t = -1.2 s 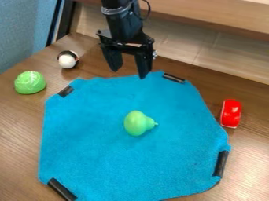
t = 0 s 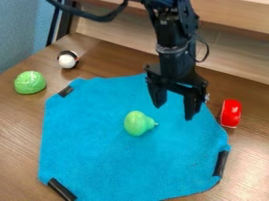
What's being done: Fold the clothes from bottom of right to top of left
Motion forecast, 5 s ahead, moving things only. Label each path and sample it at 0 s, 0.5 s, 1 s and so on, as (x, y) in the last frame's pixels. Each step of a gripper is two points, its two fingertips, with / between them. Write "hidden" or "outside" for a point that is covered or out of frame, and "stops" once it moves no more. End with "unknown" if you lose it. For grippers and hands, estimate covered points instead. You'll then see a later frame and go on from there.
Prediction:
blue cloth: (129, 140) (129, 140) (129, 140) (131, 140) (134, 140) (134, 141) (129, 143) (118, 141) (112, 137) (109, 133) (106, 127)
green toy pear: (139, 123) (139, 123) (139, 123) (141, 124) (145, 124) (148, 125) (148, 128) (146, 132) (146, 131) hidden hidden
red and white toy sushi: (231, 113) (231, 113) (231, 113) hidden hidden hidden (237, 112) stops
black robot gripper: (158, 107)/(188, 120) (172, 131)/(204, 147) (185, 151)/(218, 169) (198, 157)/(232, 174) (208, 158)/(237, 172) (213, 159)/(228, 166) (210, 162)/(217, 165) (189, 149)/(195, 152) (159, 125)/(165, 128) (133, 106)/(138, 108) (116, 92)/(121, 94)

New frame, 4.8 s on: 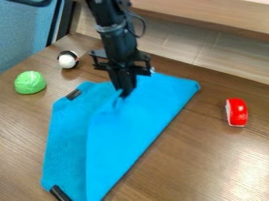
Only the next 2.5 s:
blue cloth: (107, 129) (105, 123) (104, 118) (102, 118) (100, 118) (99, 119)
black robot gripper: (120, 95)/(126, 97) (109, 88)/(114, 90) (105, 85)/(110, 87) (99, 92)/(104, 94) (92, 99)/(97, 101) (89, 104)/(94, 107)

